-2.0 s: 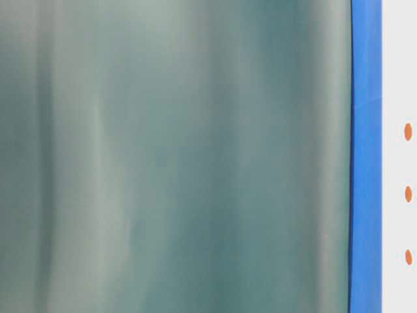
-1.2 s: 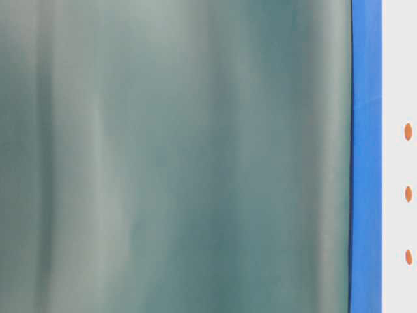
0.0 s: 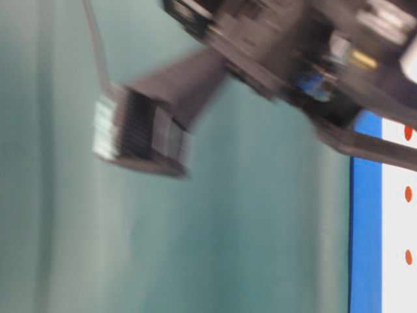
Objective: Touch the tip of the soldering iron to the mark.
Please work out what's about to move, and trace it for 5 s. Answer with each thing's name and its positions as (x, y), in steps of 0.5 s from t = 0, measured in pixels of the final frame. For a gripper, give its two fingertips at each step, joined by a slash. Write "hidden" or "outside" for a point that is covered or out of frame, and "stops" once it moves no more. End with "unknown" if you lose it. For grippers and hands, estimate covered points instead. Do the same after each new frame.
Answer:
red-handled soldering iron: hidden hidden hidden hidden hidden (361, 163) (317, 169) (293, 131) (279, 139) (282, 129) (286, 119)
black robot gripper: outside outside outside outside outside (388, 146)/(377, 150) (337, 155)/(331, 156) (305, 122)/(301, 123) (290, 132)/(287, 134) (293, 120)/(290, 123) (296, 109)/(293, 112)

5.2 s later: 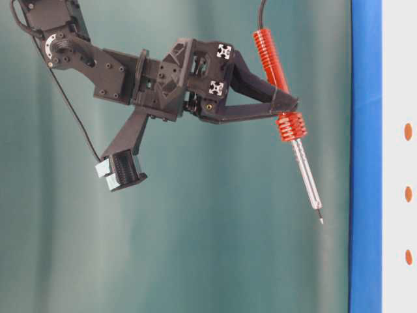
red-handled soldering iron: (287, 115) (324, 129) (362, 144) (372, 146) (374, 145) (374, 145) (357, 146) (292, 145) (284, 120) (276, 96) (271, 80)
black robot gripper: (297, 104)/(295, 108) (335, 118)/(332, 121) (373, 132)/(369, 134) (383, 134)/(379, 135) (386, 132)/(381, 134) (385, 132)/(381, 134) (368, 134)/(364, 136) (301, 135)/(298, 137) (294, 110)/(290, 113) (286, 85)/(282, 89) (281, 68)/(278, 73)

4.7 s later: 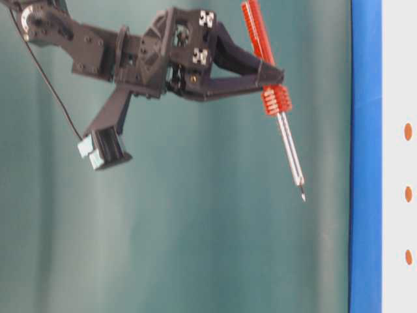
red-handled soldering iron: (273, 86) (270, 76) (304, 78) (340, 81) (364, 83) (366, 82) (367, 82) (367, 82) (367, 82) (314, 89) (255, 91)
black robot gripper: (283, 76)/(280, 80) (280, 64)/(278, 69) (314, 66)/(311, 71) (351, 69)/(347, 73) (376, 70)/(372, 74) (378, 70)/(374, 74) (380, 69)/(376, 73) (380, 69)/(376, 73) (380, 69)/(376, 73) (323, 78)/(320, 82) (266, 81)/(263, 85)

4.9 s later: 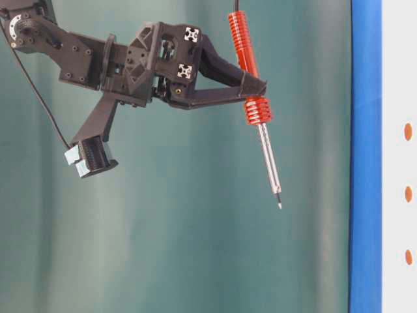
red-handled soldering iron: (255, 97) (257, 69) (259, 40) (269, 26) (318, 24) (356, 23) (366, 22) (366, 22) (366, 22) (356, 23) (326, 27)
black robot gripper: (265, 87)/(263, 91) (267, 58)/(264, 62) (269, 28)/(266, 34) (277, 14)/(275, 20) (327, 12)/(324, 17) (367, 9)/(363, 15) (377, 8)/(373, 14) (377, 8)/(373, 14) (377, 8)/(373, 14) (367, 9)/(364, 15) (335, 14)/(332, 20)

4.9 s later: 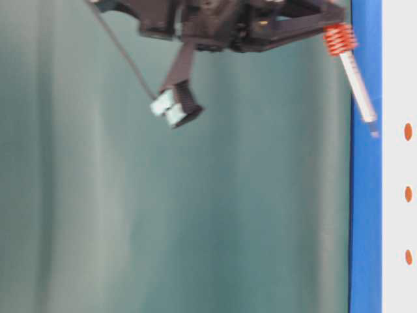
red-handled soldering iron: (336, 26) (273, 33) (240, 29) (246, 9) (269, 4) (295, 4) (310, 98) (324, 189) hidden hidden hidden
black robot gripper: (345, 13)/(341, 19) (283, 21)/(280, 27) (246, 25)/(244, 31) outside outside outside (339, 138)/(328, 142) (352, 172)/(340, 174) outside outside outside

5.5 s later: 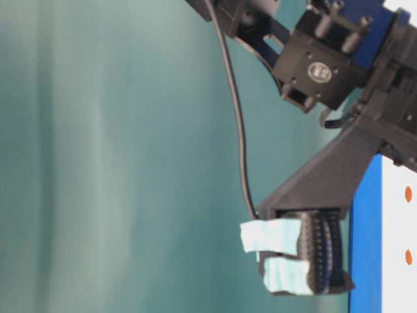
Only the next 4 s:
black robot gripper: outside outside outside outside (348, 144)/(317, 146) (295, 148)/(282, 147) (241, 90)/(233, 90) (176, 5)/(171, 7) outside

